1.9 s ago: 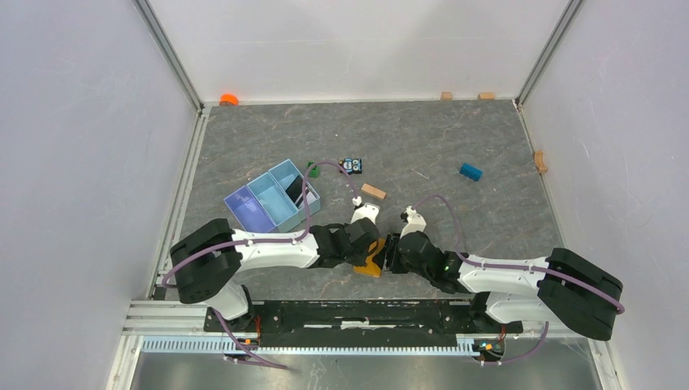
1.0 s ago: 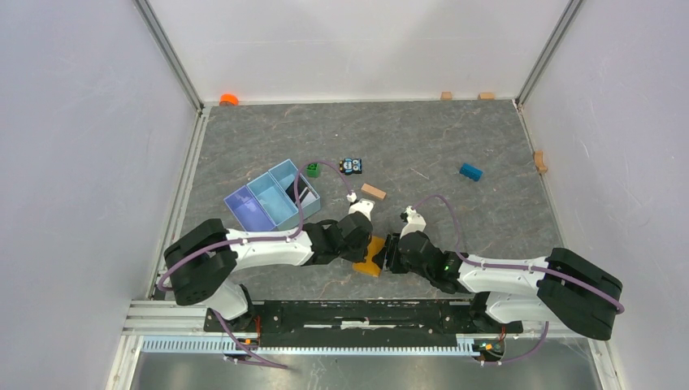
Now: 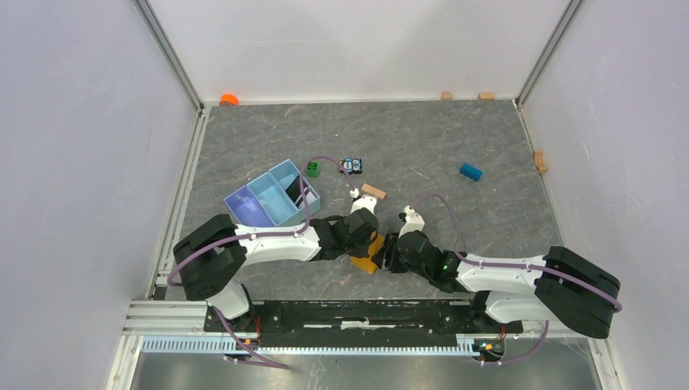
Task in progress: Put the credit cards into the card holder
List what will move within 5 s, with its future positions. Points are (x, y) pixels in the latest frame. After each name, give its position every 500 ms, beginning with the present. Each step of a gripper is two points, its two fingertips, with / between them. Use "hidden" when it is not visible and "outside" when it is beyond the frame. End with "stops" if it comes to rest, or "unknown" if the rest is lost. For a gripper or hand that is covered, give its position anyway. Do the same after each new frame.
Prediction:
orange card holder: (369, 253) (369, 252) (369, 251) (371, 250) (375, 251) (381, 253) (391, 259) (398, 262) (395, 264) (391, 267) (385, 268)
robot's left gripper: (366, 246)/(366, 246) (367, 245)/(367, 245) (370, 244)/(370, 244) (372, 246)/(372, 246) (376, 249)/(376, 249) (383, 251)/(383, 251) (393, 256)/(393, 256) (398, 256)/(399, 256) (389, 258)/(391, 259) (387, 263)/(387, 263) (374, 264)/(386, 268)
robot's right gripper: (373, 259)/(382, 259) (373, 259)/(382, 259) (373, 259)/(382, 259) (373, 259)/(382, 259) (379, 259)/(388, 260) (388, 260)/(398, 261) (400, 260)/(412, 260) (410, 257)/(423, 257) (403, 255)/(415, 256) (398, 254)/(407, 256) (398, 257)/(411, 257)

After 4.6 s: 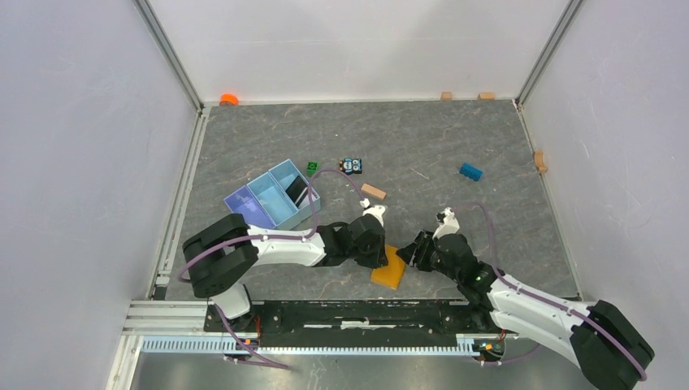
robot's left gripper: (386, 263)/(386, 263) (371, 264)/(382, 268) (374, 259)/(382, 262) (374, 265)/(381, 269) (376, 264)/(380, 266) (377, 264)/(377, 264) stops
robot's right gripper: (397, 253)/(406, 254) (397, 260)/(411, 260) (391, 270)/(403, 269) (392, 269)/(403, 269) (391, 268)/(402, 268) stops

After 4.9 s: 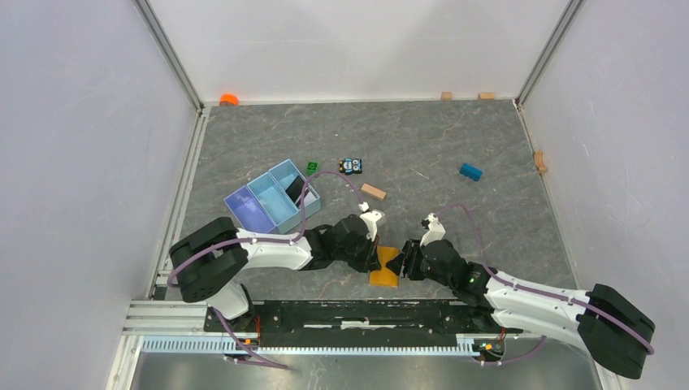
orange card holder: (384, 266) (384, 266) (384, 266) (384, 266) (384, 266) (384, 266) (384, 266) (384, 265) (384, 260) (384, 251) (383, 246)
robot's left gripper: (380, 267)/(380, 267) (382, 267)/(382, 267) (382, 267)/(382, 267) (382, 268)/(382, 268) (381, 271)/(381, 271) (381, 271)/(381, 271) (380, 270)/(380, 270) (379, 267)/(379, 267) (379, 268)/(379, 268) (376, 243)/(383, 244) (361, 231)/(370, 234)
robot's right gripper: (388, 266)/(398, 266) (387, 265)/(398, 266) (388, 265)/(399, 265) (390, 266)/(400, 266) (391, 266)/(402, 266) (393, 266)/(405, 266) (397, 265)/(410, 264) (405, 264)/(419, 262) (409, 265)/(423, 263) (405, 255)/(419, 252) (390, 251)/(403, 249)

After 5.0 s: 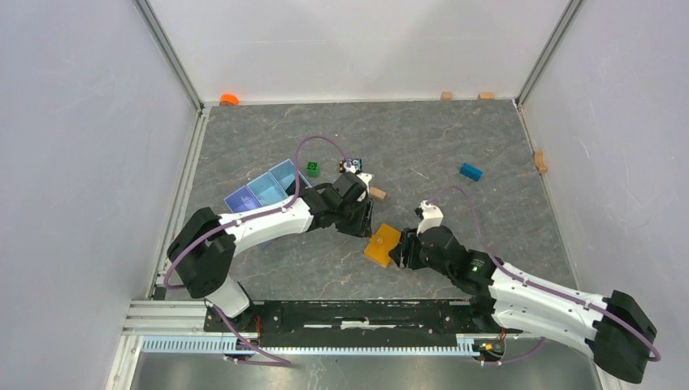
robot's left gripper: (361, 232)/(370, 234) (364, 234)/(372, 236) (365, 245)/(373, 247) (368, 246)/(373, 248) stops
robot's right gripper: (390, 252)/(404, 250) (384, 240)/(395, 240) (379, 240)/(386, 240) (379, 240)/(383, 240) (382, 239)/(382, 239) stops

